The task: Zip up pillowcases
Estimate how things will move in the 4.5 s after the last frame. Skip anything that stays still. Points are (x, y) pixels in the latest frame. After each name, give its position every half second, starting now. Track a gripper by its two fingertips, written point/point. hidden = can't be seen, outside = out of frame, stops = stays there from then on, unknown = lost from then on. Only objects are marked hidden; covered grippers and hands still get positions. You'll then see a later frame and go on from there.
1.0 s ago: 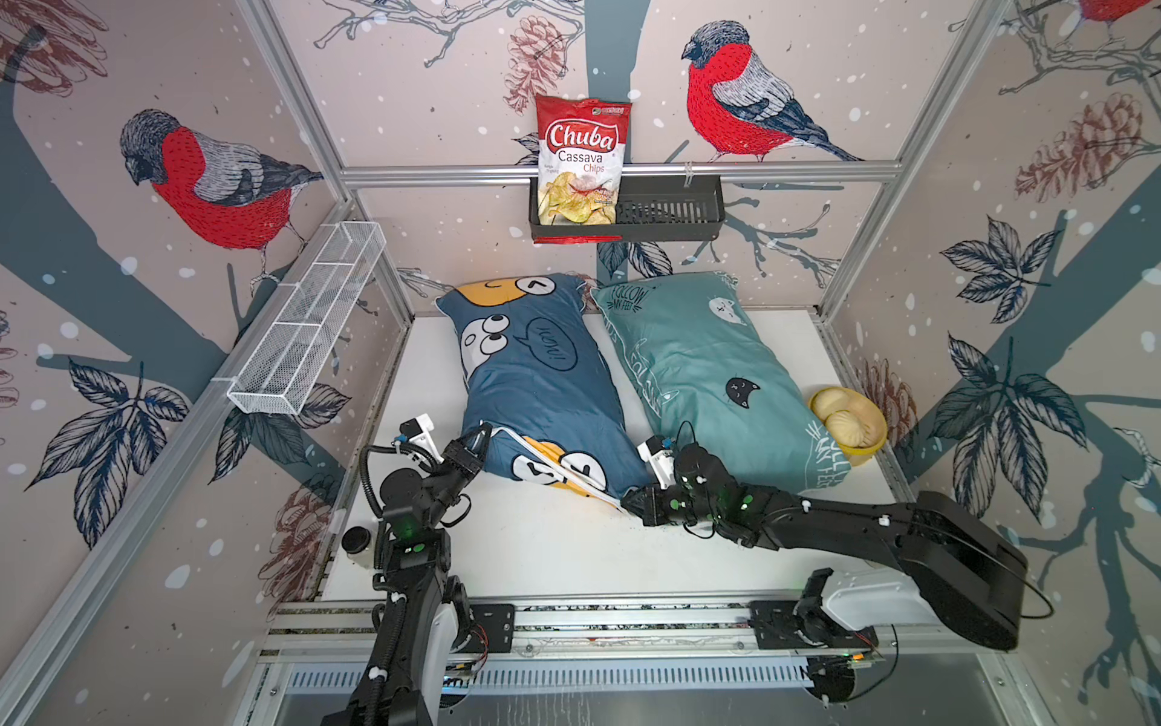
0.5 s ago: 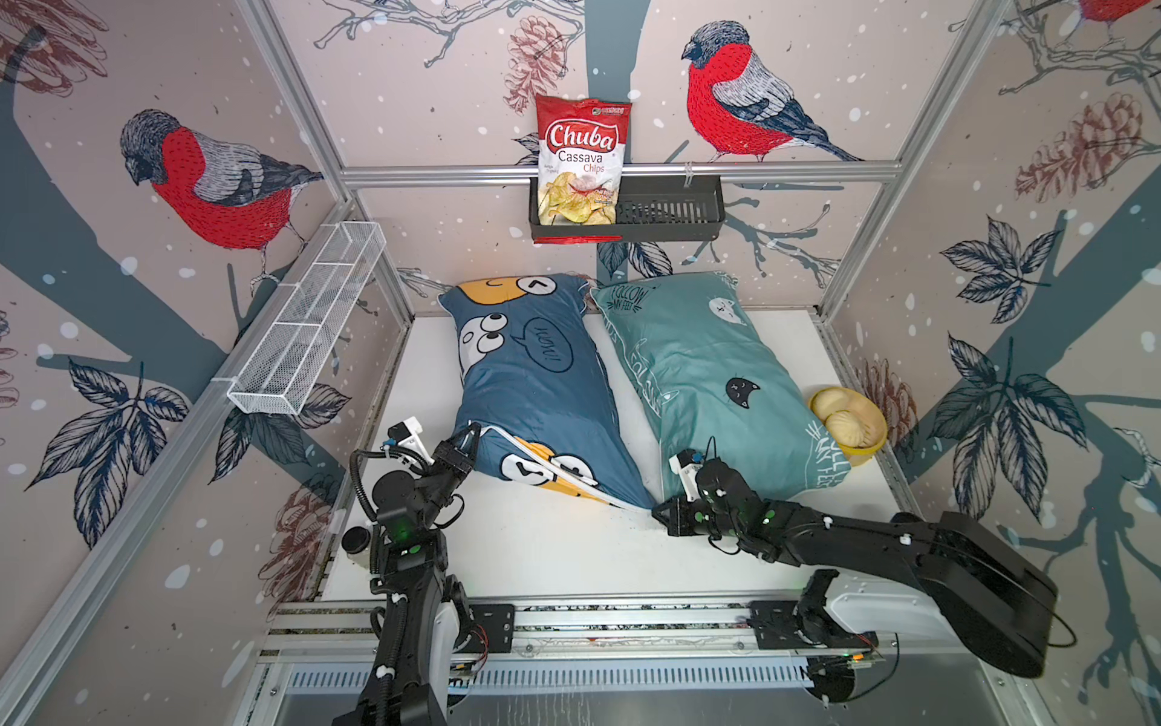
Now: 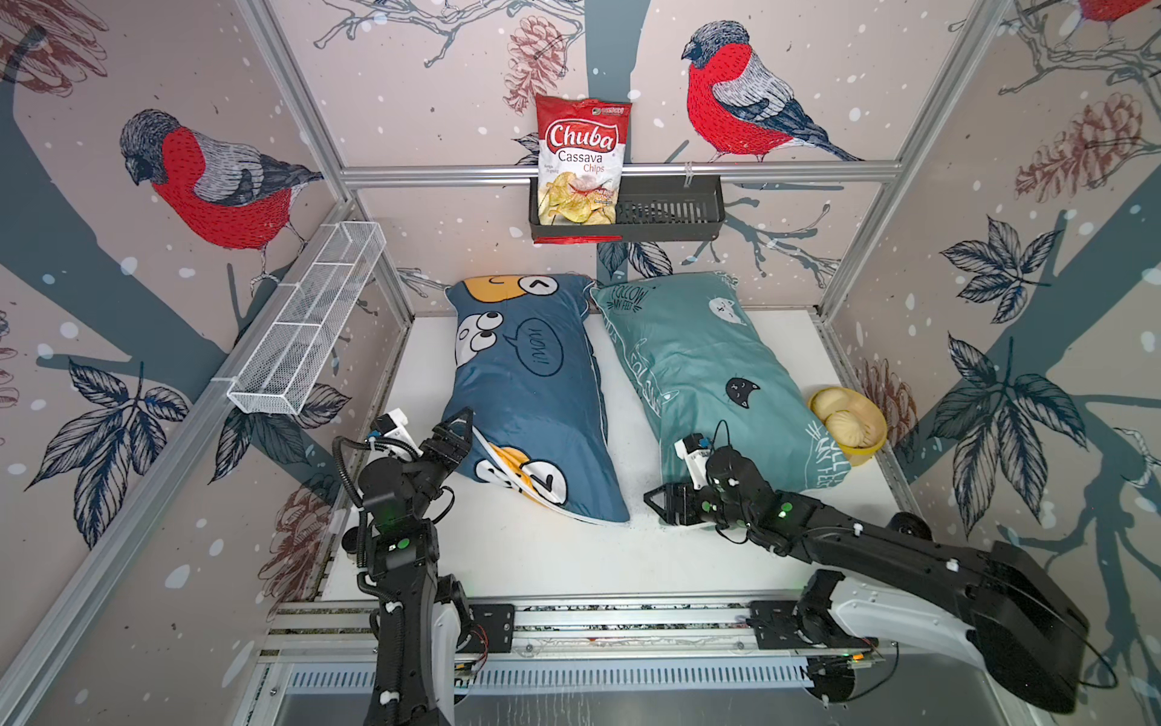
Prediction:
teal cat-print pillow: (713, 390) (713, 390) (706, 392) (692, 395) stops
robot's left gripper: (453, 426)/(469, 409) (407, 408)/(445, 386) (450, 403)/(481, 383) (494, 396)/(523, 384) (476, 371)/(518, 363) (430, 426)/(475, 409) (432, 415)/(476, 402) stops
robot's right gripper: (645, 497)/(670, 494) (698, 423)/(732, 427) (786, 384)/(816, 406) (726, 393)/(751, 406) (748, 379)/(784, 393) (768, 412)/(811, 429) (770, 404)/(816, 418) (790, 403)/(836, 421) (781, 399)/(827, 414) (783, 397)/(828, 413)

